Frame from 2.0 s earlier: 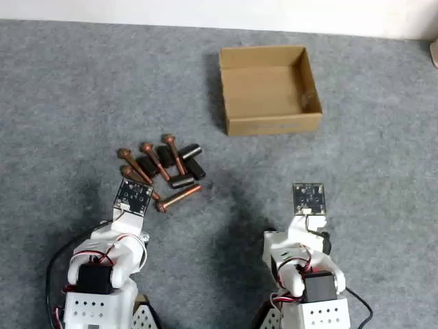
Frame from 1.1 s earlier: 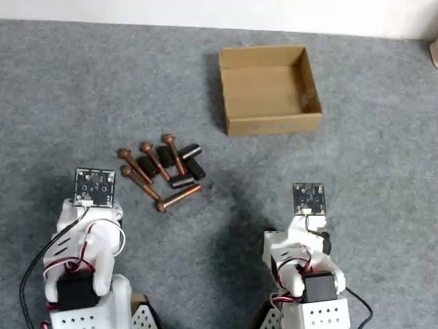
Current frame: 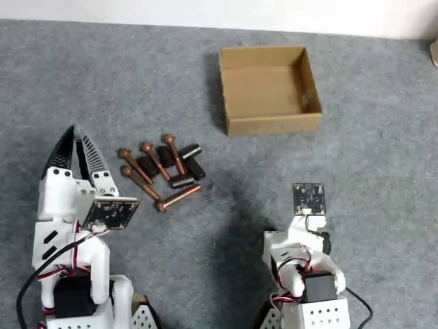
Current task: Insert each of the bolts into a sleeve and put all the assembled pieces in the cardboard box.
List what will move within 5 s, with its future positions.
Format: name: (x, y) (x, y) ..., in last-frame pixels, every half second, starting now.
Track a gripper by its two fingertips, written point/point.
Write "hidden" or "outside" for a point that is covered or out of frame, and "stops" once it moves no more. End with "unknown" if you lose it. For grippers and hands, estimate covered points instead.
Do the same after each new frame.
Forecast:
copper bolt: (156, 162) (156, 162) (156, 162) (156, 162) (156, 162) (156, 162) (156, 162) (156, 162) (156, 162) (154, 163) (150, 171)
left gripper: (73, 125)/(77, 125) (51, 131)/(64, 135) (48, 138)/(62, 137) (103, 143)/(118, 144) (136, 157)/(151, 159) (139, 164)/(155, 163) (139, 169)/(155, 165) (139, 171)/(155, 165) (138, 170)/(154, 162) (139, 171)/(155, 163) (140, 175)/(155, 170)
right gripper: (271, 229)/(279, 228) (271, 228)/(279, 228) (272, 222)/(280, 222) (276, 209)/(285, 211) (276, 215)/(285, 217) stops

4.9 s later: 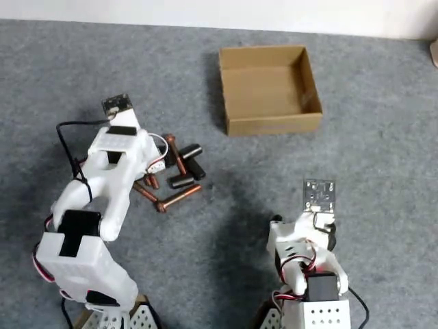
copper bolt: (139, 188) (134, 196) hidden hidden hidden (131, 194) stops
copper bolt: (140, 167) (146, 177) hidden (145, 175) stops
copper bolt: (149, 168) (154, 181) hidden hidden hidden (155, 180) (155, 180) (155, 180) (155, 180) hidden hidden
black sleeve: hidden (150, 183) hidden hidden hidden hidden (194, 228) stops
black sleeve: (190, 151) (190, 151) (190, 151) (190, 151) (190, 151) (190, 151) (190, 151) (190, 151) hidden hidden (185, 144)
black sleeve: (195, 169) (195, 169) (195, 169) (195, 169) hidden hidden (195, 169) (195, 169) hidden hidden (190, 159)
left gripper: (139, 173)/(155, 167) (142, 185)/(159, 182) (146, 193)/(162, 195) (146, 203)/(162, 206) (159, 213)/(189, 228) (172, 223)/(215, 249) (116, 191)/(180, 178) (92, 191)/(152, 158) (71, 194)/(120, 147) stops
right gripper: (276, 215)/(285, 217) (276, 215)/(285, 217) (276, 215)/(285, 217) (276, 215)/(285, 217) (276, 215)/(285, 217) (276, 215)/(285, 217) (300, 214)/(315, 216) (240, 210)/(296, 191) (174, 202)/(214, 180) (162, 188)/(198, 172) (153, 176)/(185, 164)

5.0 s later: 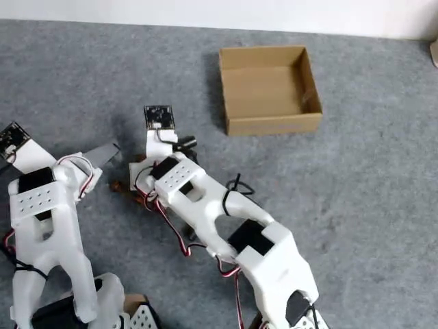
copper bolt: (145, 175) (145, 176) (149, 181) (151, 183) stops
copper bolt: hidden hidden hidden hidden hidden (186, 149) (227, 169) (270, 206) (271, 209) (271, 209) hidden
copper bolt: hidden hidden hidden hidden hidden hidden (224, 159) hidden hidden (300, 230) hidden
black sleeve: hidden hidden (142, 147) (131, 149) (125, 150) stops
left gripper: (71, 194)/(117, 145) (71, 194)/(117, 145) (71, 194)/(117, 145) (71, 194)/(117, 145) (73, 193)/(119, 144) (82, 189)/(130, 143) (93, 187)/(146, 150) stops
right gripper: (153, 176)/(185, 164) (151, 175)/(183, 164) (153, 173)/(180, 165) (154, 175)/(177, 168) (165, 170)/(177, 165) (191, 157)/(202, 152) (233, 177)/(245, 172) (277, 217)/(294, 212) (277, 227)/(299, 217) (264, 224)/(286, 210) (264, 219)/(280, 208)

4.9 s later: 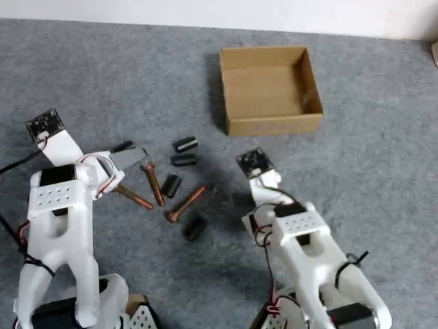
copper bolt: hidden hidden (269, 207) (263, 208) (259, 209) (259, 209) (259, 211) (259, 212) (259, 212) (259, 212) (267, 208)
left gripper: (93, 188)/(146, 151) (98, 189)/(154, 156) (108, 190)/(170, 168) (120, 189)/(185, 185) (130, 186)/(192, 197) (149, 183)/(201, 207) (157, 185)/(194, 204) (164, 188)/(191, 200) (160, 182)/(185, 190) (169, 184)/(186, 193) (166, 188)/(182, 196)
right gripper: (264, 219)/(280, 208) (267, 219)/(279, 211) (269, 219)/(278, 215) (265, 221)/(274, 217) (261, 222)/(270, 218) (261, 222)/(270, 218) (260, 223)/(269, 219) (260, 224)/(269, 219) (260, 224)/(269, 219) (260, 224)/(269, 219) (267, 219)/(276, 216)

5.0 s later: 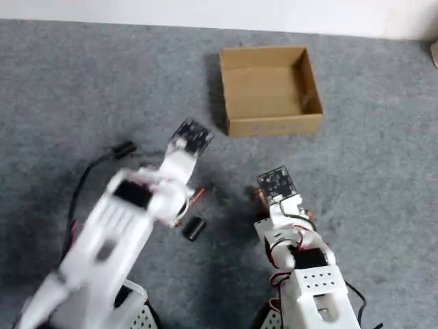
copper bolt: (267, 208) (272, 162) (285, 126) (254, 137) (239, 145) (241, 155) (241, 153) (242, 152) (224, 163) (234, 158) (232, 160)
black sleeve: hidden hidden (228, 190) (236, 195) (234, 194) (224, 184) (221, 182) (219, 180) (216, 180) (217, 180) (213, 176)
left gripper: (166, 188)/(182, 196) (174, 172)/(190, 180) (221, 176)/(233, 189) (236, 181)/(247, 199) (233, 183)/(245, 202) (224, 171)/(233, 188) (221, 168)/(232, 186) (219, 166)/(231, 184) (216, 164)/(227, 183) (217, 164)/(228, 183) (212, 161)/(223, 180)
right gripper: (267, 219)/(276, 216) (265, 164)/(276, 165) (273, 133)/(285, 135) (245, 144)/(256, 145) (231, 152)/(242, 151) (229, 153)/(240, 152) (229, 149)/(240, 149) (230, 150)/(241, 149) (214, 162)/(224, 160) (223, 157)/(233, 156) (221, 158)/(232, 157)

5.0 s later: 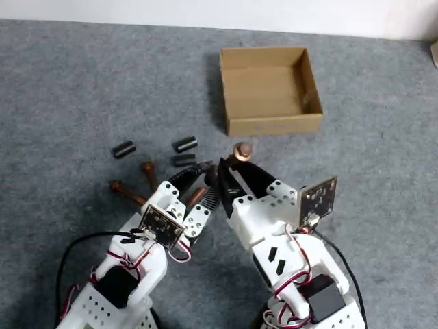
copper bolt: (232, 160) (227, 163) (221, 167) (217, 169) (214, 171) (215, 172) (216, 173) (216, 176) (214, 175) (211, 172) (232, 142)
left gripper: (212, 161)/(223, 180) (211, 161)/(222, 180) (210, 160)/(221, 179) (210, 161)/(222, 176) (211, 161)/(223, 174) (213, 162)/(225, 174) (214, 163)/(227, 174) (216, 164)/(230, 174) (214, 162)/(228, 171) (209, 160)/(224, 169) (229, 132)/(243, 141)
right gripper: (221, 158)/(232, 157) (216, 161)/(227, 160) (211, 164)/(222, 162) (209, 163)/(230, 156) (207, 163)/(237, 150) (207, 165)/(244, 148) (208, 167)/(250, 146) (206, 171)/(249, 148) (204, 171)/(248, 147) (198, 167)/(245, 139) (221, 172)/(267, 155)

